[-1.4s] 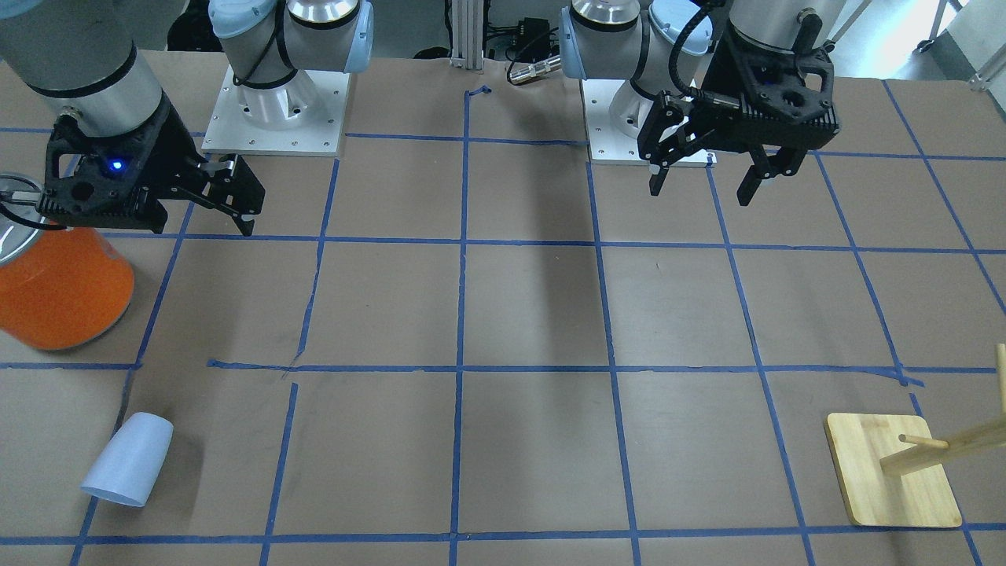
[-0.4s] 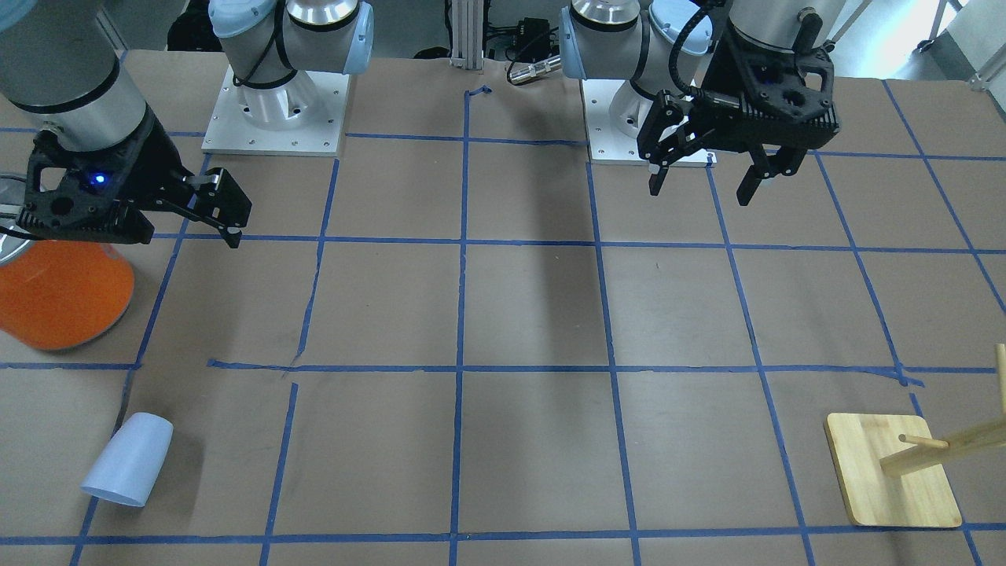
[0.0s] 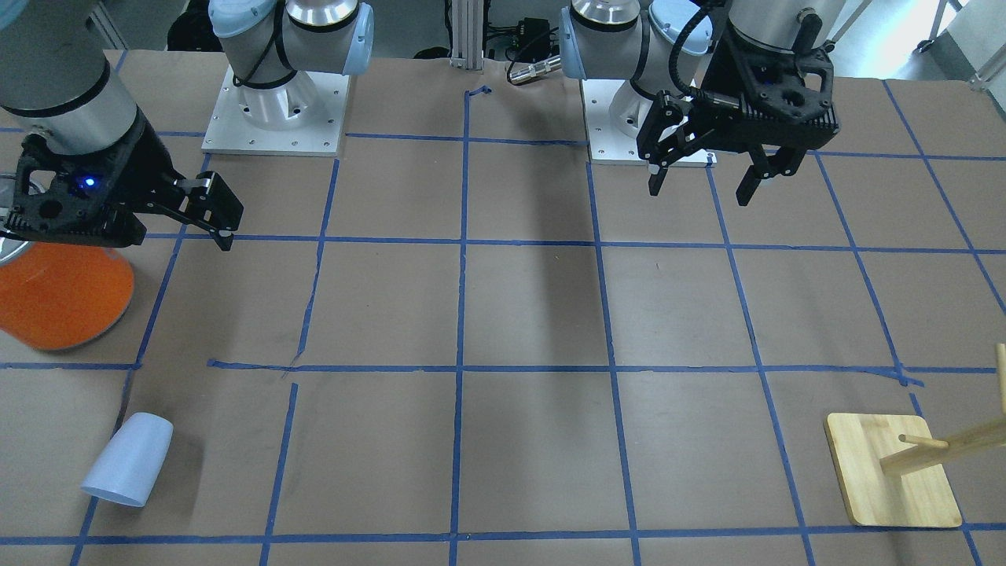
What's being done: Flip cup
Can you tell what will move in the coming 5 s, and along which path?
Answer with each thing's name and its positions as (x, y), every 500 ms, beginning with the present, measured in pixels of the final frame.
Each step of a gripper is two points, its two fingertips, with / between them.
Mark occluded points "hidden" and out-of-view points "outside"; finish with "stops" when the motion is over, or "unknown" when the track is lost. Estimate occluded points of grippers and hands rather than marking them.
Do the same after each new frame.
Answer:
light blue cup: (129, 459) (129, 459) (129, 459) (129, 459) (129, 459) (129, 459) (115, 460) (221, 464) (343, 460) (448, 430) (477, 416)
robot's right gripper: (227, 245)/(147, 239) (207, 303)/(129, 296) (171, 388)/(101, 375) (172, 429)/(107, 415) (172, 441)/(109, 426) (166, 463)/(105, 447) (149, 467)/(97, 455) (205, 459)/(142, 464) (367, 429)/(316, 459) (461, 404)/(435, 445) (511, 387)/(498, 429)

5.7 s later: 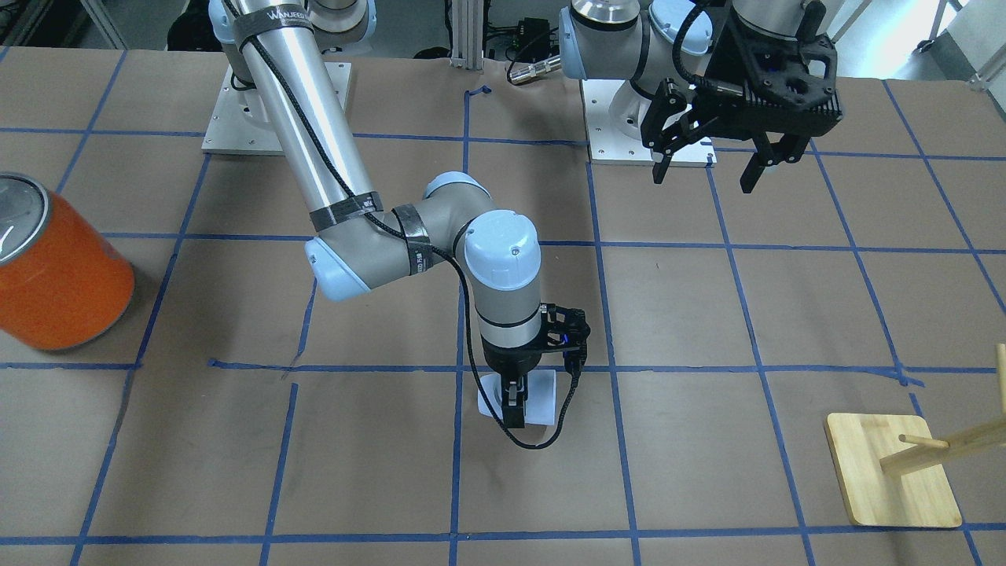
light blue cup: (519, 398) (519, 407) (519, 412) (520, 408) (520, 404) (520, 399) (520, 394) (520, 392) (520, 392) (511, 389) (501, 386)
robot's left gripper: (737, 189)/(657, 182) (735, 186)/(655, 178) (740, 179)/(662, 172) (743, 202)/(673, 196) (665, 293)/(607, 277) (609, 366)/(563, 349) (574, 373)/(536, 356) (564, 381)/(529, 364) (540, 383)/(511, 368) (517, 378)/(499, 373) (505, 374)/(504, 373)
robot's right gripper: (519, 379)/(517, 421) (517, 374)/(516, 424) (504, 375)/(489, 426) (411, 363)/(351, 397) (320, 310)/(244, 317) (288, 235)/(211, 236) (291, 204)/(214, 204) (247, 185)/(162, 179) (232, 198)/(145, 188) (245, 200)/(160, 193) (246, 202)/(161, 195)

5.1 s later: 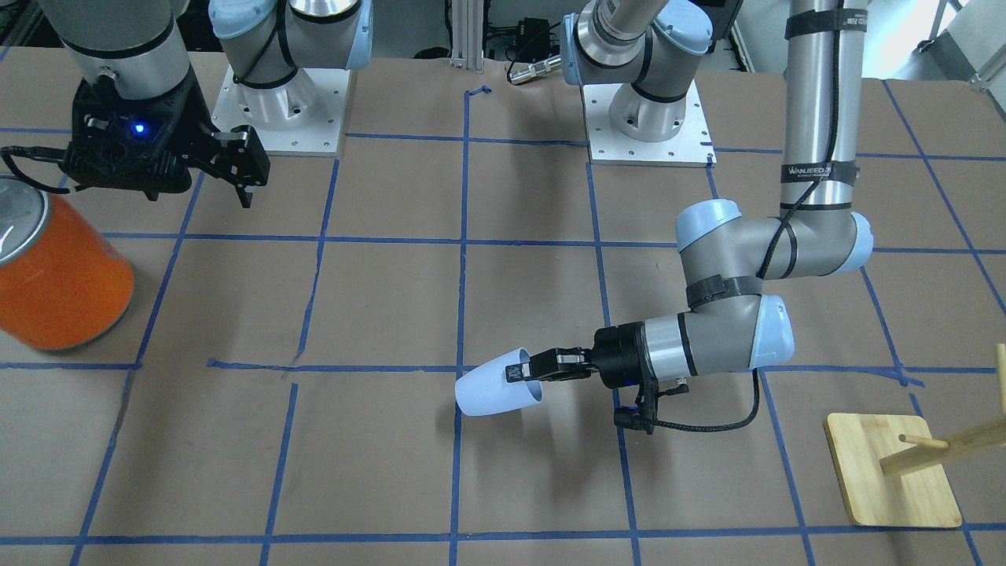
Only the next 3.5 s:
light blue cup: (498, 385) (565, 398) (667, 415) (732, 431) (736, 441) (739, 452) stops
robot's left gripper: (506, 373)/(505, 373) (546, 383)/(544, 383) (669, 397)/(666, 398) (723, 420)/(720, 420) (719, 443)/(714, 443) (739, 442)/(706, 442) (738, 400)/(699, 399) (718, 293)/(675, 290)

